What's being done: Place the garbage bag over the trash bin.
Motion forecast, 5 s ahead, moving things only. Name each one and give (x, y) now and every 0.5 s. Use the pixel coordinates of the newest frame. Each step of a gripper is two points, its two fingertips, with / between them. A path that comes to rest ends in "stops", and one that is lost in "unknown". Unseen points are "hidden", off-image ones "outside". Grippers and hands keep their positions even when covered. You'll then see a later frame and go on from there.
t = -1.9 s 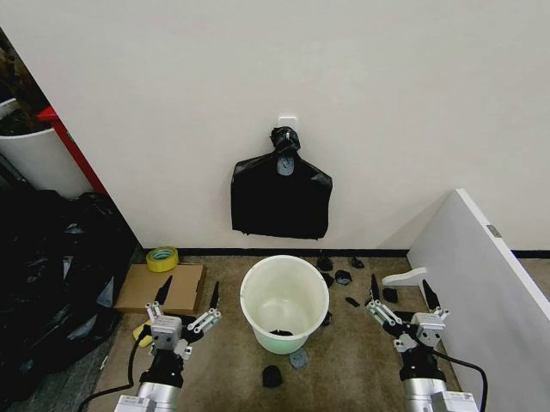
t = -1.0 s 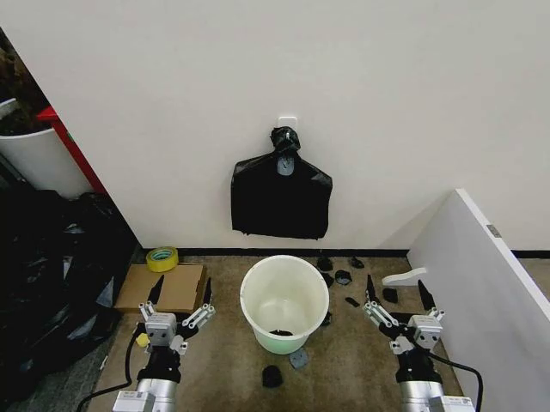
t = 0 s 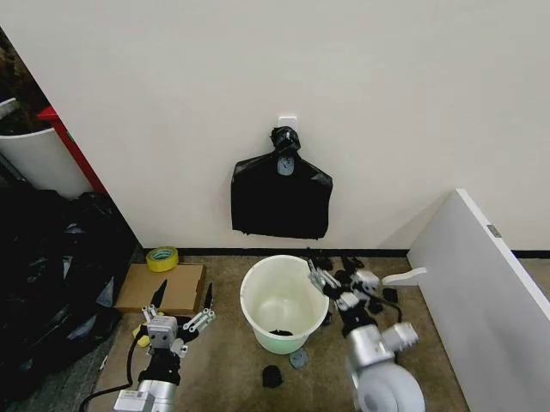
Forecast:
black garbage bag: (282, 193) (282, 193) (282, 193) (282, 193) (283, 194) (286, 195) (289, 196) (289, 203) (287, 215) (285, 226) (285, 225)
robot's right gripper: (342, 255)/(313, 252) (308, 218)/(294, 204) (291, 194)/(278, 178) (293, 173)/(284, 162) (289, 166)/(288, 164) (291, 175)/(291, 175) (302, 219)/(302, 219) (301, 263)/(301, 263) (293, 301)/(293, 301) (283, 329)/(283, 329) (280, 334)/(280, 335)

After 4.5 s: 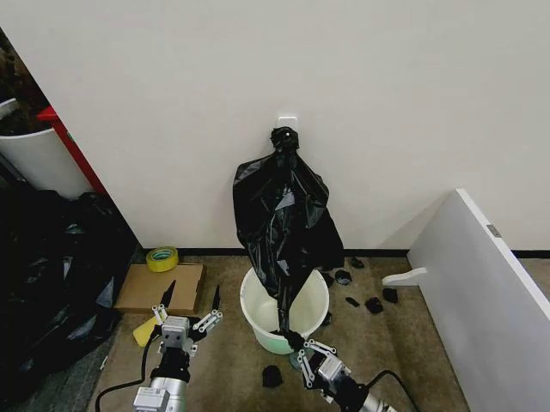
black garbage bag: (285, 226) (285, 225) (285, 225) (284, 224) (283, 219) (282, 213) (281, 210) (282, 210) (283, 210) (283, 209) (287, 211)
robot's left gripper: (176, 284)/(217, 288) (176, 285)/(217, 289) (180, 279)/(220, 284) (196, 259)/(234, 273) (188, 262)/(227, 271) (181, 265)/(221, 274) (175, 269)/(216, 277) (178, 271)/(219, 279) (180, 270)/(222, 277) (180, 267)/(222, 274) (195, 238)/(234, 252)
robot's right gripper: (283, 329)/(283, 329) (280, 334)/(280, 335) (287, 309)/(287, 309) (292, 304)/(292, 304) (325, 293)/(307, 308) (302, 259)/(270, 283) (278, 248)/(249, 269) (285, 244)/(264, 258) (297, 242)/(291, 246) (301, 241)/(301, 241) (302, 230)/(302, 231)

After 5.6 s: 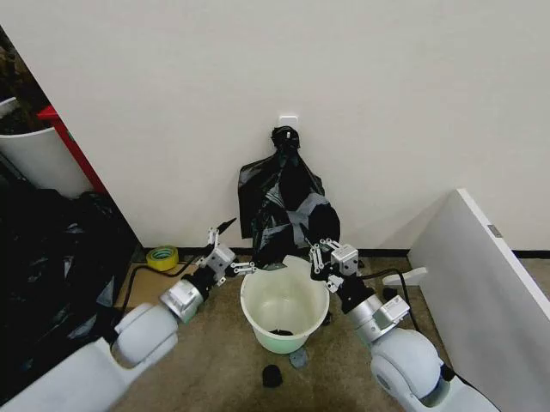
black garbage bag: (289, 210) (289, 209) (289, 209) (289, 209) (291, 212) (294, 217) (298, 222) (309, 244) (315, 262) (309, 268) (302, 273)
robot's left gripper: (236, 219)/(264, 245) (265, 211)/(286, 240) (272, 212)/(285, 231) (275, 216)/(278, 220) (256, 206)/(256, 206) (262, 194)/(262, 194) (274, 203)/(275, 203) (286, 230)/(286, 230) (294, 233)/(294, 233) (309, 237)/(310, 237) (268, 237)/(269, 237)
robot's right gripper: (302, 226)/(302, 226) (307, 222)/(307, 222) (313, 220)/(313, 220) (312, 222)/(312, 222) (326, 219)/(326, 219) (333, 221)/(333, 221) (349, 246)/(349, 246) (358, 264)/(358, 264) (383, 252)/(383, 252) (382, 234)/(382, 234) (355, 248)/(354, 248)

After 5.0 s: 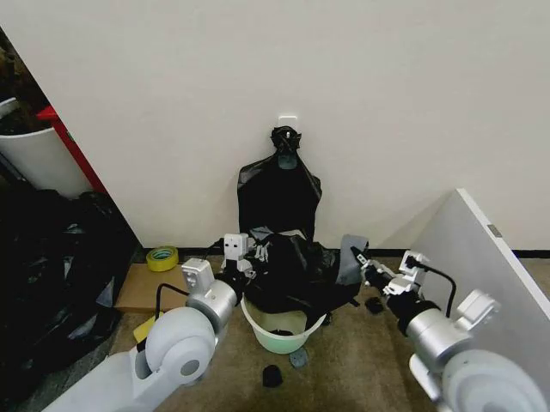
black garbage bag: (302, 273) (295, 273) (287, 275) (284, 292) (280, 308) (277, 321) (277, 320) (274, 319) (272, 319) (270, 319) (267, 326)
robot's left gripper: (268, 237)/(269, 237) (256, 251)/(256, 251) (242, 243)/(242, 243) (236, 281)/(237, 281) (225, 299)/(225, 299) (218, 311)/(218, 311) (221, 311)/(221, 311) (217, 305)/(217, 305) (203, 301)/(217, 303) (197, 307)/(229, 316) (199, 303)/(232, 313)
robot's right gripper: (355, 248)/(354, 248) (337, 274)/(337, 274) (322, 261)/(322, 261) (331, 303)/(331, 303) (334, 334)/(334, 334) (336, 342)/(335, 341) (331, 338)/(331, 338) (334, 330)/(334, 330) (338, 340)/(330, 340) (344, 337)/(317, 347) (327, 327)/(304, 363)

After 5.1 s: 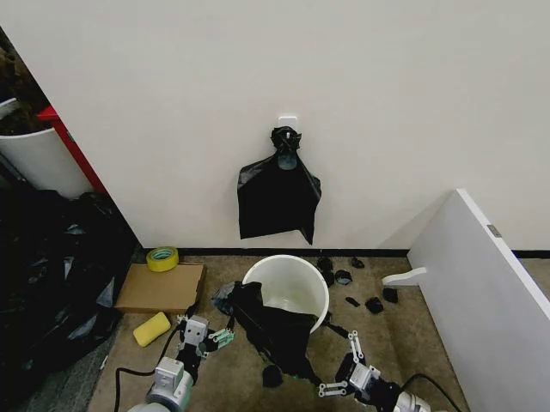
black garbage bag: (266, 327) (266, 307) (267, 318) (267, 320) (266, 317) (264, 313) (265, 314) (267, 316) (270, 317) stops
robot's left gripper: (199, 303)/(233, 313) (202, 303)/(235, 313) (213, 301)/(247, 314) (238, 294)/(269, 309) (250, 284)/(259, 324) (251, 271)/(252, 312) (262, 281)/(260, 308) (273, 296)/(272, 301) (274, 293)/(274, 293) (270, 294)/(270, 294) (261, 292)/(261, 304)
robot's right gripper: (323, 327)/(302, 364) (334, 307)/(307, 328) (326, 320)/(302, 354) (328, 317)/(304, 350) (327, 315)/(303, 347) (323, 313)/(301, 346) (323, 313)/(302, 346) (324, 313)/(303, 347) (324, 318)/(303, 353) (326, 330)/(306, 371) (334, 310)/(309, 345)

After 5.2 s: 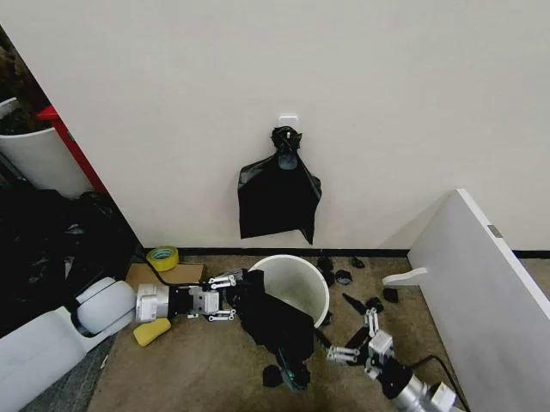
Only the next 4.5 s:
black garbage bag: (271, 322) (271, 322) (271, 322) (271, 322) (271, 322) (273, 324) (274, 319) (274, 311) (267, 311) (260, 311)
pale green trash bin: (284, 303) (284, 303) (284, 303) (284, 303) (284, 303) (286, 304) (292, 302) (298, 299) (294, 303) (290, 308)
robot's left gripper: (256, 283)/(256, 305) (228, 216)/(255, 244) (193, 289)/(228, 293) (165, 301)/(206, 304) (178, 313)/(219, 318) (182, 306)/(223, 313) (186, 304)/(226, 311) (183, 301)/(224, 307) (177, 299)/(218, 303) (177, 299)/(218, 303)
robot's right gripper: (341, 296)/(313, 324) (370, 264)/(339, 275) (331, 264)/(309, 278) (317, 261)/(297, 274) (309, 264)/(298, 273) (304, 271)/(303, 272) (318, 274)/(317, 275) (329, 272)/(329, 272) (330, 288)/(330, 288) (323, 293)/(323, 293)

